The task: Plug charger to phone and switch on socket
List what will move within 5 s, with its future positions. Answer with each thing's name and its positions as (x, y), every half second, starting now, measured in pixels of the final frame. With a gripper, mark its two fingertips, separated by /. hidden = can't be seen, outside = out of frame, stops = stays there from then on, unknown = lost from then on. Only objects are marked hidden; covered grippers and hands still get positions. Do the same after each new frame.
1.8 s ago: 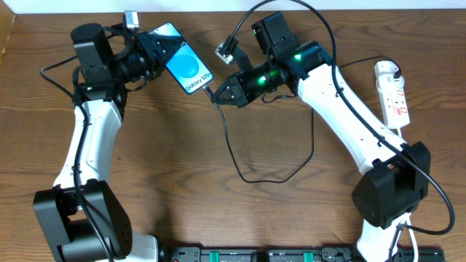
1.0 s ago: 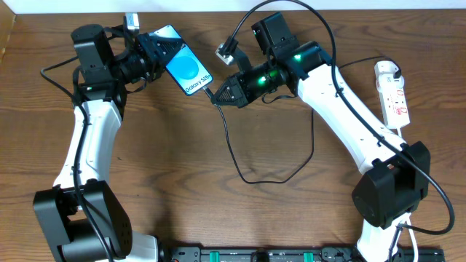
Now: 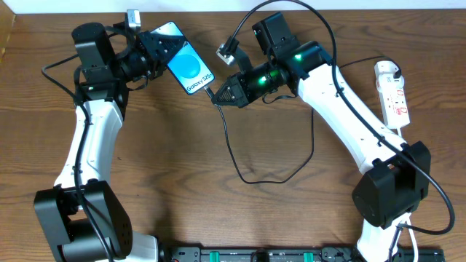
blue-screen Galaxy smartphone: (183, 58) (183, 58) (182, 57) (180, 55) (178, 52) (179, 53) (183, 59) (188, 82) (194, 99) (210, 110) (217, 114)
black charging cable: (312, 132) (312, 132) (312, 132) (312, 131) (309, 130) (308, 130) (307, 132) (307, 143) (311, 150) (319, 155) (322, 156)
robot's left gripper: (187, 41)/(187, 41) (187, 41)/(187, 41) (187, 42)/(187, 41) (188, 37)/(188, 37) (187, 36)/(187, 35) (187, 35)/(187, 35) (194, 42)/(194, 41) (198, 73)/(198, 72) (202, 88)/(202, 88) (220, 102)/(221, 101) (222, 105)/(223, 104)
robot's right gripper: (214, 101)/(214, 101) (214, 102)/(214, 102) (210, 104)/(210, 104) (207, 100)/(207, 100) (203, 98)/(203, 98) (202, 97)/(202, 97) (210, 94)/(222, 91) (241, 79)/(255, 79) (246, 84)/(263, 83) (246, 85)/(264, 84) (249, 87)/(267, 85)

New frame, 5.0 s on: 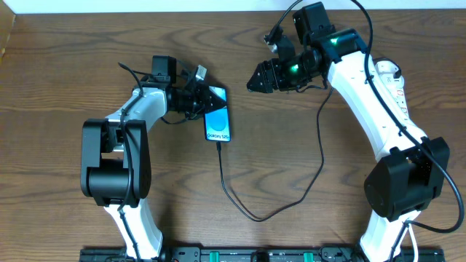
blue-screen Galaxy smartphone: (217, 114) (216, 116) (218, 122) (218, 124) (217, 124) (214, 123) (211, 122) (207, 121) (200, 123) stops
robot's left gripper: (222, 105)/(223, 104) (222, 106)/(222, 105) (223, 114)/(224, 113) (222, 115)/(224, 114) (221, 116)/(228, 112) (219, 114)/(232, 108) (213, 113)/(227, 105) (208, 112)/(226, 104) (199, 114)/(219, 105) (198, 114)/(215, 107) (200, 116)/(222, 105)

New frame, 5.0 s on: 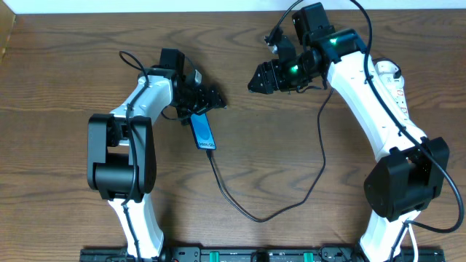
blue-screen Galaxy smartphone: (202, 124) (200, 123) (202, 123) (207, 124) (211, 122) (214, 122) stops
robot's left gripper: (200, 115)/(222, 105) (196, 114)/(219, 104) (211, 115)/(232, 108) (207, 114)/(229, 107) (216, 110)/(236, 107) (221, 109)/(234, 108) (219, 110)/(235, 108) (206, 113)/(226, 109) (192, 115)/(215, 111) (174, 116)/(200, 113) (150, 66)/(184, 64)
robot's right gripper: (250, 88)/(268, 86) (250, 88)/(268, 86) (250, 88)/(269, 86) (250, 88)/(269, 86) (251, 88)/(269, 86) (251, 89)/(270, 87) (251, 89)/(270, 87) (251, 89)/(270, 87) (251, 89)/(270, 87) (254, 89)/(273, 87) (320, 70)/(331, 73)

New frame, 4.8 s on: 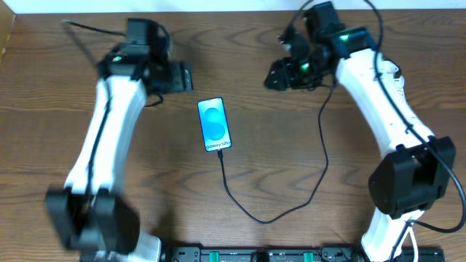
robot's left gripper: (161, 78)/(190, 75) (145, 67)/(185, 65) stops
robot's right gripper: (269, 83)/(286, 83) (378, 72)/(378, 72) (427, 73)/(427, 73) (425, 74)/(425, 74) (417, 78)/(417, 78) (413, 80)/(413, 80) (409, 87)/(409, 87) (410, 88)/(410, 88) (406, 92)/(406, 92) stops

